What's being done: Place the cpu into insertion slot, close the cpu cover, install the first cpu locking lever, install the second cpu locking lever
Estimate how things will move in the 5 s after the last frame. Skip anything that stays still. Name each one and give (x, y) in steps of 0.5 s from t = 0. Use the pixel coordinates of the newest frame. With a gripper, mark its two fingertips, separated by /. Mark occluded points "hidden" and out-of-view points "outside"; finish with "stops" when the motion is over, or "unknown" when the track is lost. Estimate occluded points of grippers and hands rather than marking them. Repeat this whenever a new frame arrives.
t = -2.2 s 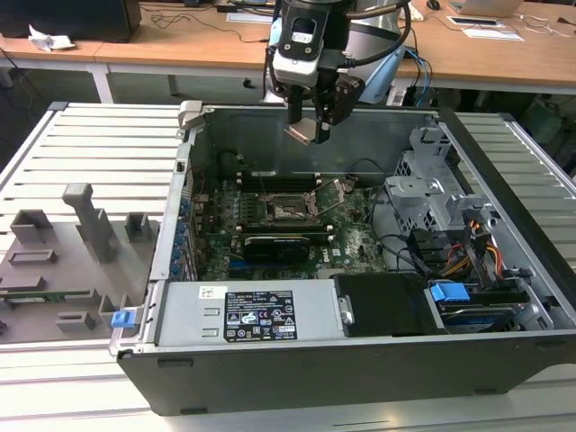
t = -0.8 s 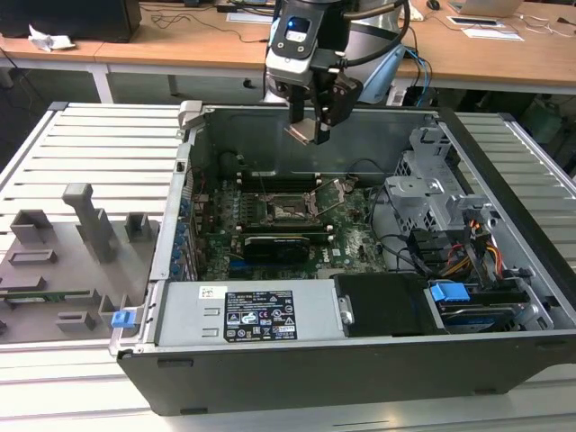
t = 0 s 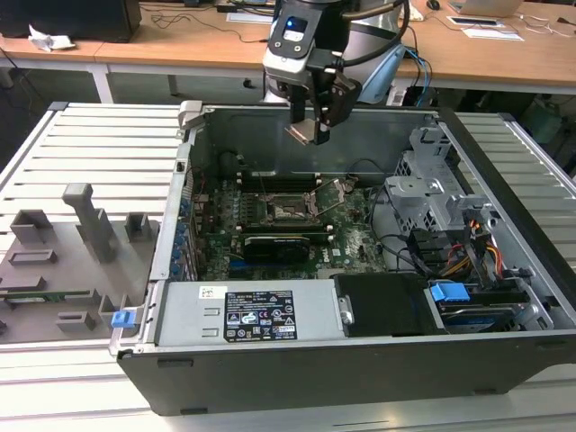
gripper: (319, 143)/(299, 127) (319, 144)/(300, 127) (319, 145)/(302, 128) (318, 146)/(303, 128) (318, 148)/(303, 130) (318, 150)/(303, 132) (317, 151)/(303, 132) (317, 152)/(304, 133) stops

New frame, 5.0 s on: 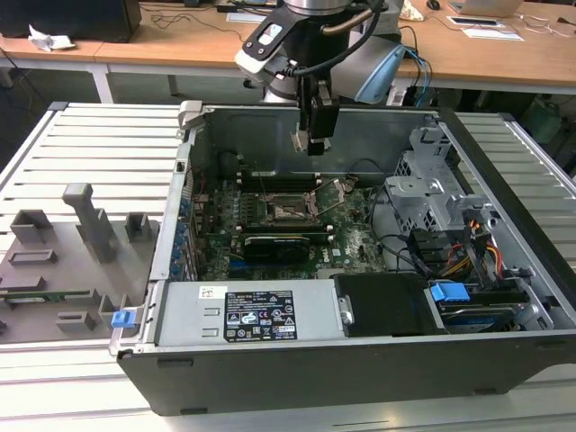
silver cpu chip: (311, 140) (311, 141) (311, 143) (311, 144) (311, 146) (311, 147) (310, 149) (310, 150) stops
gripper: (315, 155)/(308, 136) (314, 156)/(308, 137) (314, 157)/(308, 138) (314, 160)/(308, 140) (313, 161)/(308, 142) (313, 162)/(308, 143) (313, 164)/(308, 144) (313, 165)/(307, 145) stops

